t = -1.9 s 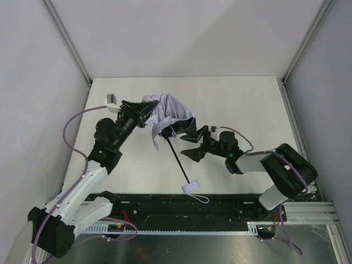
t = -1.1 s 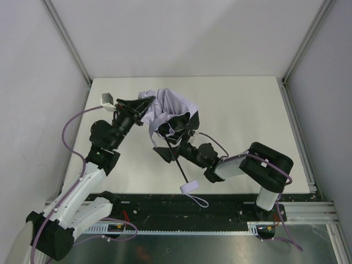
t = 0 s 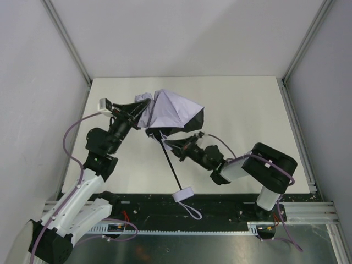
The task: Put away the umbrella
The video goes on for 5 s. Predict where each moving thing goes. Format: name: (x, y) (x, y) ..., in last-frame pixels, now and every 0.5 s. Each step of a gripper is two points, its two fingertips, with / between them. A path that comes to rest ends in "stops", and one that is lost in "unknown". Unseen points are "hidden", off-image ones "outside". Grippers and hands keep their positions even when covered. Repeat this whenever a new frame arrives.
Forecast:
lavender folding umbrella: (171, 121) (173, 127) (175, 126) (176, 124) (180, 125) (187, 130) (181, 141) (171, 155) (167, 167) (170, 170) (171, 167)
robot's left gripper: (153, 103)/(149, 99) (154, 113)/(154, 108) (157, 119)/(157, 114) (158, 115)/(157, 110) (162, 111)/(160, 106) (166, 122)/(165, 118) (166, 124)/(165, 119) (165, 131)/(167, 126) (155, 159)/(159, 155) (157, 158)/(161, 154) (159, 154)/(163, 150)
robot's right gripper: (164, 140)/(164, 140) (205, 120)/(205, 120) (190, 113)/(190, 113) (192, 125)/(192, 125) (179, 132)/(179, 132) (189, 107)/(189, 107) (185, 111)/(185, 111) (154, 139)/(154, 139) (158, 162)/(158, 162) (163, 156)/(163, 156) (164, 158)/(164, 158)

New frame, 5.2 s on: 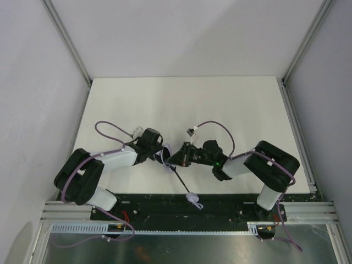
lavender folding umbrella: (171, 166) (170, 167) (170, 165) (172, 161) (174, 156) (176, 152) (178, 148) (177, 147) (176, 153) stops
robot's left gripper: (160, 154)/(164, 150) (161, 153)/(165, 149) (158, 151)/(162, 147) (157, 149)/(161, 145) (158, 149)/(162, 145) (156, 157)/(164, 143) (167, 146)/(171, 137) (171, 140)/(171, 139) (163, 152)/(168, 144) (171, 145)/(174, 139) (168, 144)/(169, 143)
robot's right gripper: (165, 161)/(165, 161) (156, 161)/(156, 161) (153, 157)/(153, 157) (157, 155)/(157, 155) (162, 153)/(162, 153) (168, 146)/(168, 146) (172, 141)/(172, 141) (172, 142)/(172, 142) (170, 148)/(170, 148) (172, 146)/(172, 146) (173, 143)/(173, 143)

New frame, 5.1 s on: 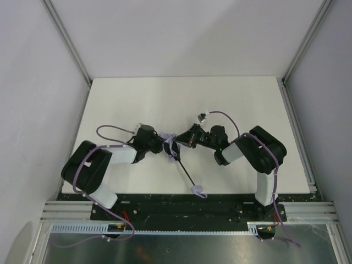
lavender folding umbrella: (174, 153) (173, 153) (172, 155) (169, 155) (167, 158) (170, 157) (171, 156) (172, 155) (173, 152) (167, 160) (162, 163)
robot's left gripper: (167, 145)/(168, 143) (167, 145)/(168, 143) (167, 147)/(169, 145) (164, 145)/(166, 144) (162, 149)/(164, 147) (163, 150)/(165, 148) (158, 155)/(168, 144) (166, 147)/(175, 135) (169, 138)/(171, 136) (162, 146)/(163, 145) (157, 151)/(158, 150)
robot's right gripper: (172, 138)/(172, 138) (163, 143)/(163, 143) (157, 156)/(157, 156) (153, 151)/(153, 151) (154, 153)/(154, 153) (161, 149)/(161, 149) (163, 147)/(163, 147) (166, 143)/(166, 143) (167, 141)/(167, 141) (158, 151)/(158, 151) (147, 160)/(147, 160)

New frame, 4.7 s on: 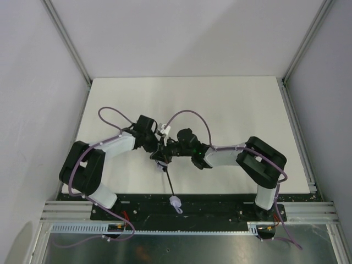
lavender folding umbrella: (164, 162) (161, 165) (160, 166) (159, 166) (158, 166) (159, 164) (160, 163) (159, 164) (158, 165) (155, 165) (152, 163)
robot's left gripper: (159, 149)/(161, 148) (155, 151)/(156, 150) (153, 150)/(155, 149) (152, 151)/(153, 149) (151, 151)/(153, 150) (151, 150)/(152, 149) (154, 153)/(155, 152) (152, 151)/(154, 150) (152, 151)/(154, 150) (152, 148)/(153, 147) (145, 150)/(146, 149)
robot's right gripper: (150, 157)/(150, 157) (148, 158)/(148, 158) (149, 156)/(149, 156) (145, 159)/(145, 159) (141, 161)/(141, 160) (141, 158)/(143, 155) (141, 163)/(145, 156) (137, 174)/(139, 164) (138, 186)/(138, 175) (139, 188)/(140, 181) (152, 140)/(159, 131)

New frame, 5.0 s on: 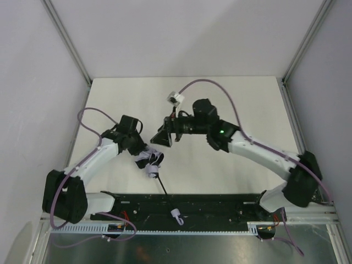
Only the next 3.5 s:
lavender folding umbrella: (153, 166) (145, 122) (154, 124) (163, 141) (167, 147) (173, 144) (173, 141) (174, 140)
robot's left gripper: (145, 151)/(147, 150) (133, 106)/(135, 105) (157, 110)/(159, 111) (159, 144)/(161, 145) (165, 133)/(167, 133) (160, 126)/(168, 118) (136, 111)/(144, 113) (136, 103)/(138, 132)
robot's right gripper: (150, 141)/(157, 132) (193, 143)/(206, 136) (199, 147)/(212, 140) (199, 151)/(212, 145) (196, 156)/(208, 151) (195, 156)/(208, 152) (220, 138)/(237, 138) (284, 120)/(305, 127)

